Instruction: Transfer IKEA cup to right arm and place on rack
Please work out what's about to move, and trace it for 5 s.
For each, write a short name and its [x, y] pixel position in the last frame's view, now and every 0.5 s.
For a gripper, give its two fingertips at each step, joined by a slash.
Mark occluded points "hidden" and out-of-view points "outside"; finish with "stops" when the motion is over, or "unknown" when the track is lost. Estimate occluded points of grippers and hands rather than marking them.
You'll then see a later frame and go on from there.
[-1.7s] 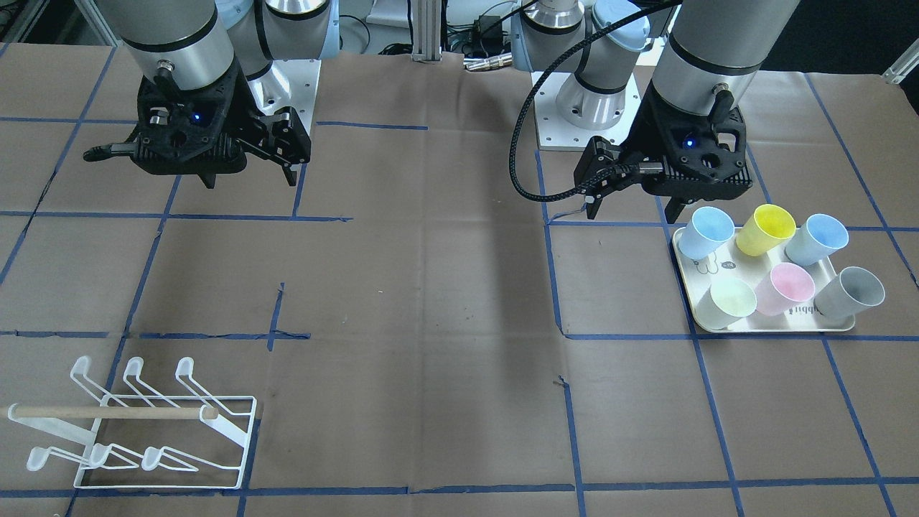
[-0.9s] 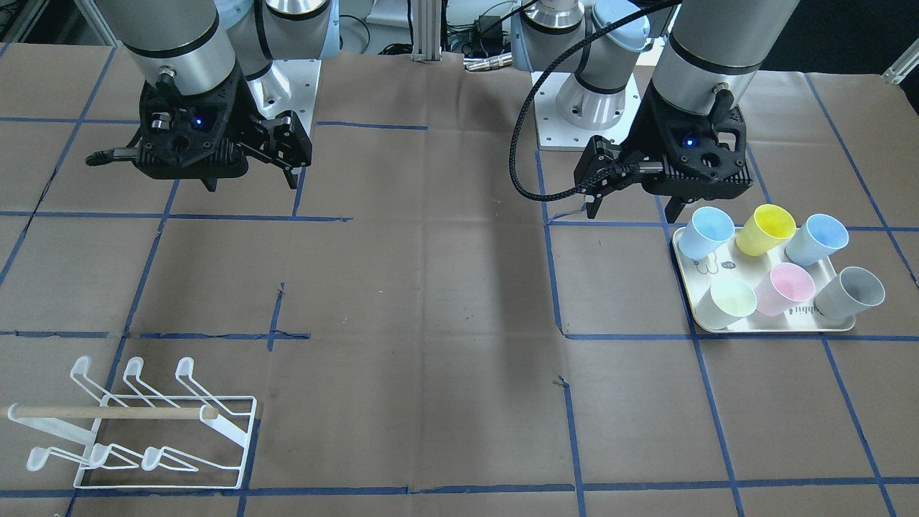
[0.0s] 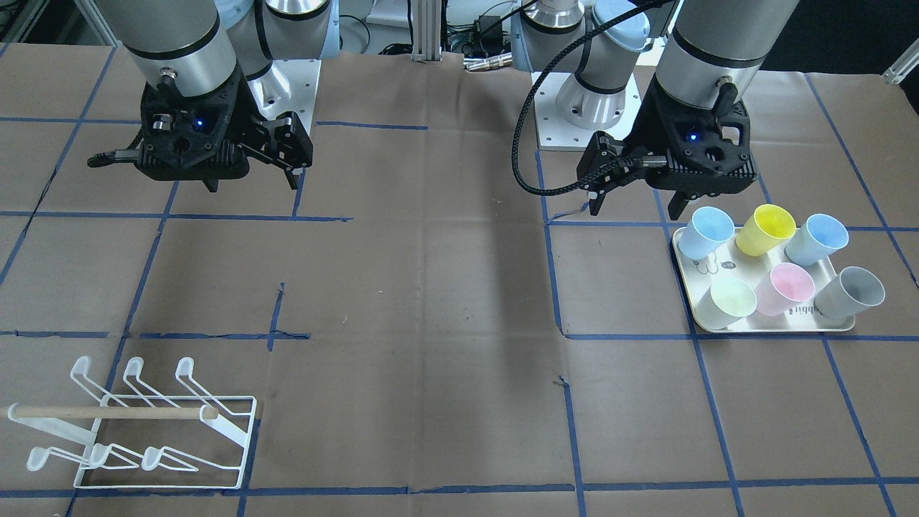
white cup: [725, 303] [725, 303] [725, 303] [725, 303] [725, 303] [725, 303] [725, 303] [725, 303] [735, 301] [746, 298] [758, 296]
robot's left gripper: [668, 216]/[596, 211] [685, 225]/[617, 224] [731, 228]/[669, 227] [789, 246]/[729, 246] [780, 277]/[725, 277] [748, 294]/[698, 295] [727, 294]/[679, 294] [733, 290]/[684, 292] [732, 292]/[689, 294] [709, 299]/[705, 299] [745, 286]/[743, 286]

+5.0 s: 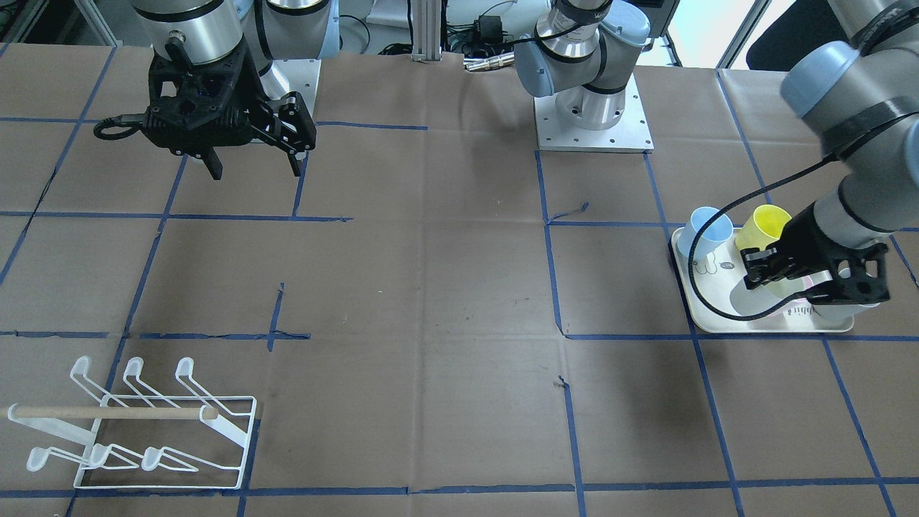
white cup: [758, 296] [764, 341] [771, 386] [710, 418] [621, 444] [554, 410] [495, 350] [477, 306] [460, 282] stops
robot's left gripper: [747, 285]/[746, 285] [793, 270]/[792, 270] [773, 343]/[772, 342] [717, 416]/[715, 415] [624, 424]/[622, 422] [512, 376]/[511, 374] [487, 317]/[486, 315] [471, 274]/[470, 272] [454, 249]/[453, 247] stops
robot's right gripper: [296, 171]/[224, 173] [296, 170]/[224, 173] [297, 178]/[225, 181] [339, 204]/[270, 213] [386, 218]/[325, 235] [421, 212]/[378, 232] [433, 225]/[411, 241] [429, 252]/[416, 264] [446, 273]/[433, 276] [448, 271]/[437, 273] [452, 269]/[441, 274]

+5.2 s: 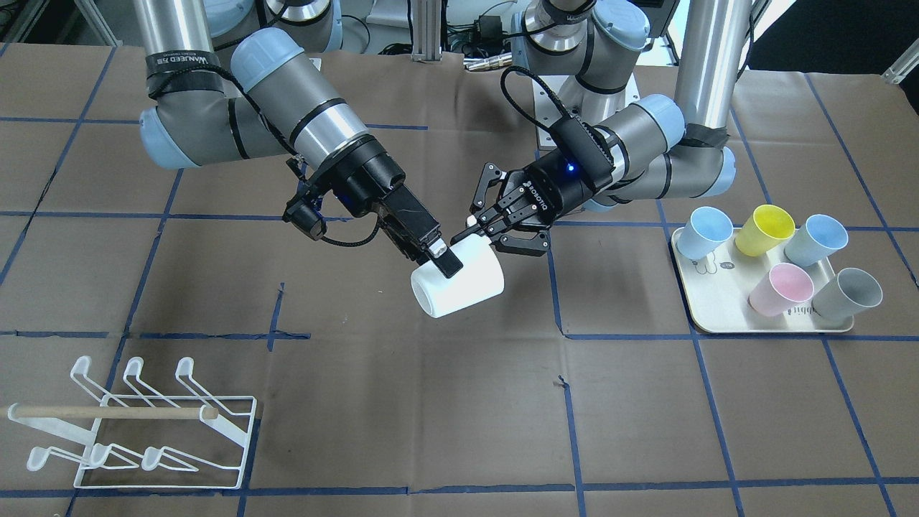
white cup: [458, 279] [458, 279] [458, 279] [458, 279] [456, 279] [452, 279] [448, 280] [381, 309] [286, 350] [202, 393] [132, 439]
robot's left gripper: [453, 246]/[452, 244] [453, 246]/[452, 244] [453, 246]/[452, 244] [453, 246]/[452, 244] [454, 248]/[452, 244] [486, 266]/[453, 217] [578, 279]/[532, 217] [635, 294]/[590, 234] [692, 326]/[648, 278] [694, 342]/[641, 332] [667, 273]/[609, 285]
robot's right gripper: [452, 271]/[441, 275] [454, 279]/[442, 281] [456, 286]/[445, 287] [459, 290]/[449, 291] [461, 289]/[451, 290] [461, 287]/[451, 289] [456, 289]/[444, 293] [415, 311]/[383, 329] [323, 348]/[277, 370] [224, 389]/[160, 407] [161, 445]/[91, 451]

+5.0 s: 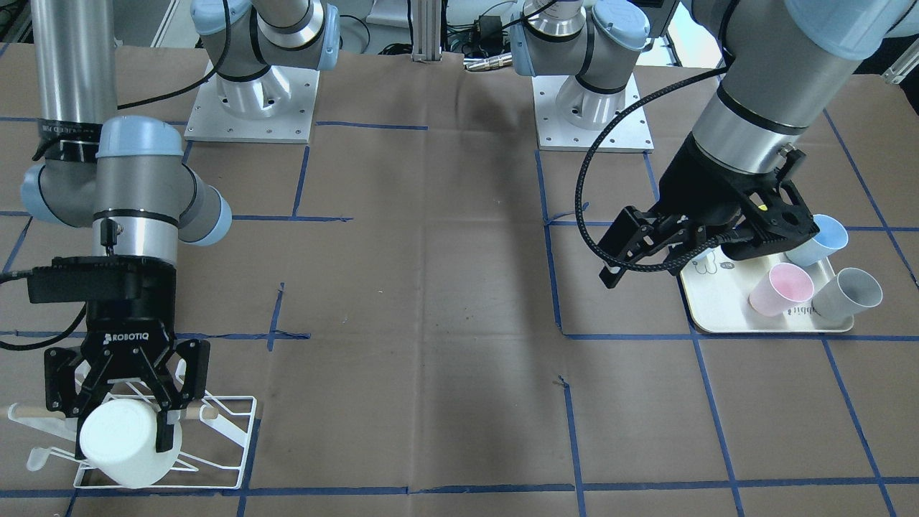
white cup: [129, 441] [133, 460] [136, 478] [149, 473] [161, 467] [172, 463] [168, 465] stops
robot's left gripper: [666, 270]/[608, 282] [655, 217]/[589, 222] [649, 201]/[583, 204] [647, 187]/[582, 189] [651, 183]/[585, 186] [672, 173]/[613, 177] [719, 166]/[666, 169] [752, 175]/[702, 174] [733, 210]/[687, 209] [712, 226]/[669, 227] [705, 225]/[664, 227]
robot's right gripper: [160, 448]/[90, 454] [157, 483]/[90, 488] [166, 485]/[102, 490] [175, 475]/[115, 479] [169, 469]/[110, 472] [179, 462]/[107, 464] [177, 459]/[103, 461] [180, 440]/[103, 442] [270, 385]/[190, 398] [406, 323]/[333, 348] [486, 267]/[428, 306]

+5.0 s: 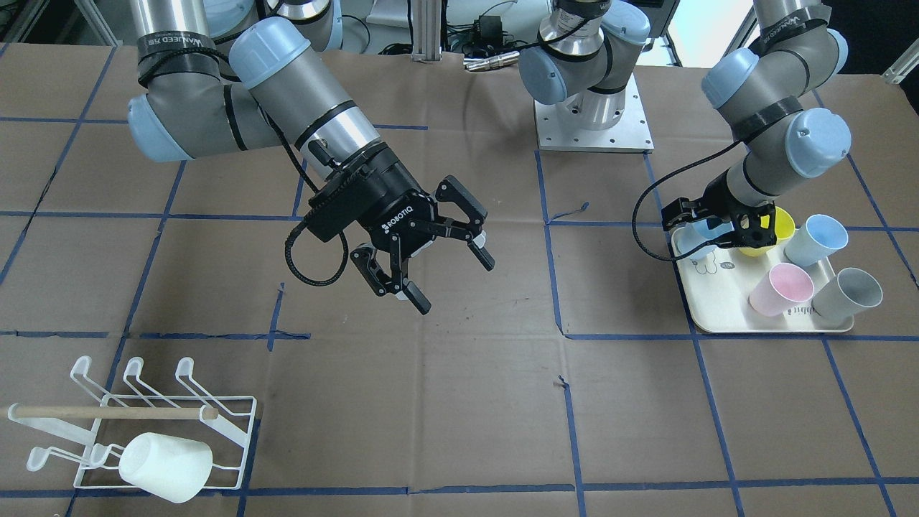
light blue cup: [705, 233] [705, 233] [731, 227] [761, 221] [785, 259] [769, 340] [743, 395] [693, 378] [642, 361] [600, 335] [561, 305]
robot's left gripper: [705, 225]/[664, 227] [695, 227]/[673, 228] [695, 224]/[694, 224] [742, 210]/[741, 210] [770, 241]/[768, 241] [766, 337]/[764, 336] [721, 368]/[719, 366] [670, 350]/[669, 348] [636, 338]/[635, 336] [581, 299]/[579, 297] [556, 262]/[555, 259]
robot's right gripper: [487, 266]/[429, 305] [507, 247]/[458, 285] [509, 242]/[462, 280] [508, 241]/[464, 277] [501, 251]/[461, 277] [498, 252]/[459, 276] [492, 255]/[457, 276] [486, 252]/[460, 269] [478, 252]/[456, 269] [448, 270]/[431, 288] [418, 278]/[412, 296]

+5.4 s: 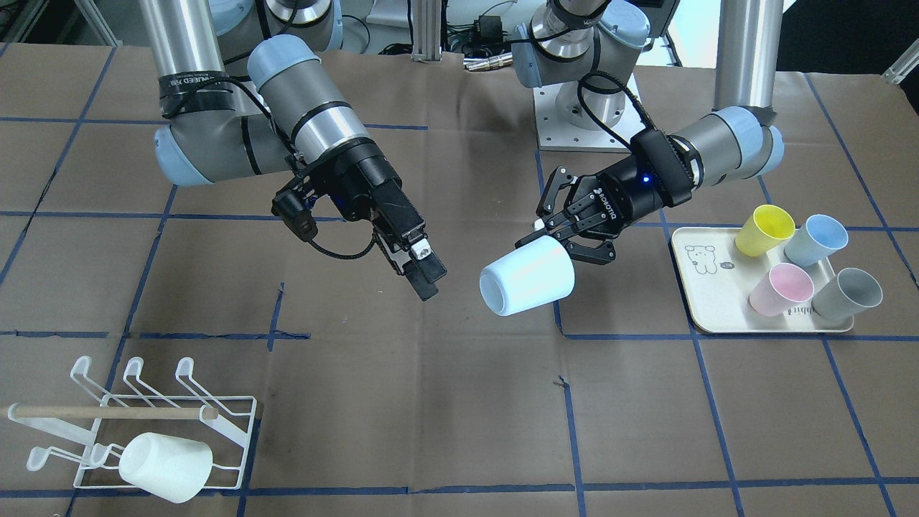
light blue cup: [527, 277] [520, 277] [514, 277] [508, 277] [508, 277] [508, 277] [510, 274] [512, 272] [505, 273] [478, 286] [450, 299]
robot's left gripper: [520, 249]/[519, 247] [501, 249]/[499, 247] [499, 249]/[498, 247] [499, 249]/[498, 246] [499, 248]/[497, 246] [499, 249]/[497, 246] [501, 252]/[496, 243] [523, 274]/[493, 222] [607, 297]/[563, 236] [672, 310]/[625, 254] [749, 352]/[704, 301]
robot's right gripper: [434, 278]/[429, 293] [442, 284]/[435, 299] [455, 280]/[446, 296] [479, 283]/[466, 297] [495, 285]/[481, 300] [500, 294]/[486, 307] [505, 299]/[493, 308] [506, 298]/[494, 307] [506, 298]/[494, 307] [489, 307]/[476, 318] [450, 324]/[434, 338]

